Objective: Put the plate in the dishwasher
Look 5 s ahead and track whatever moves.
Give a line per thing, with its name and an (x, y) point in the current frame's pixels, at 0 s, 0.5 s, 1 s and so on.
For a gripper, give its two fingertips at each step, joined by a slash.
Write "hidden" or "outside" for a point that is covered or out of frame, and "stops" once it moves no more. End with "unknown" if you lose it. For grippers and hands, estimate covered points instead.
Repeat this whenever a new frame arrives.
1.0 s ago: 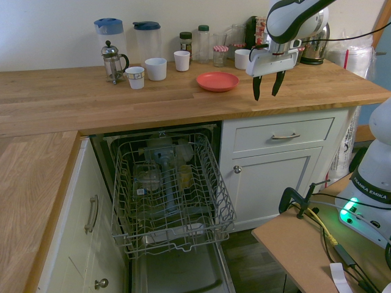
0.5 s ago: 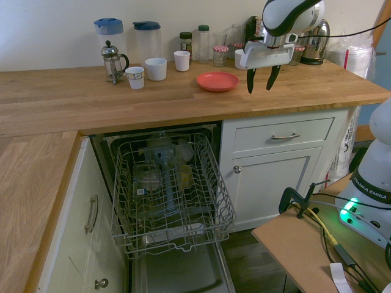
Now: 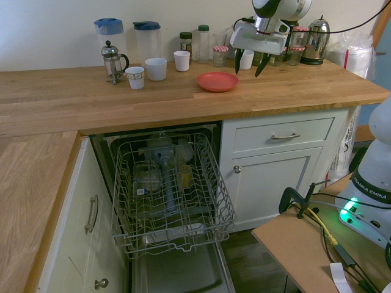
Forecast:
red plate: (218, 81) (218, 81) (218, 81) (218, 81) (218, 81) (217, 81) (216, 79) (219, 64) (211, 54) (196, 67) (193, 74)
robot gripper: (236, 74)/(256, 77) (227, 71)/(245, 78) (225, 74)/(242, 82) (226, 77)/(241, 84) (227, 79)/(238, 85) (231, 82)/(236, 84) (233, 81)/(235, 82) (238, 61)/(240, 61) (228, 42)/(231, 41) (207, 46)/(209, 44) (196, 51)/(197, 49)

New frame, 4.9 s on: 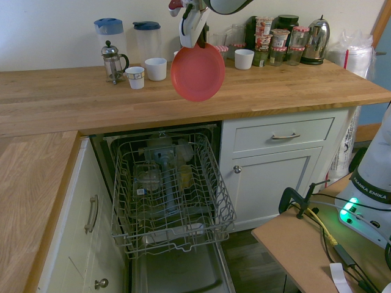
red plate: (198, 72) (178, 80) (165, 109) (152, 140) (150, 164) (152, 169) (155, 174) (156, 180) (156, 192) (160, 204) (161, 206)
robot gripper: (202, 48)/(204, 46) (178, 58)/(178, 56) (161, 92)/(161, 89) (146, 128)/(145, 125) (142, 155)/(141, 153) (143, 163)/(142, 161) (144, 172)/(143, 169) (144, 181)/(143, 179) (142, 195)/(141, 192) (143, 206)/(142, 204) (143, 210)/(142, 206)

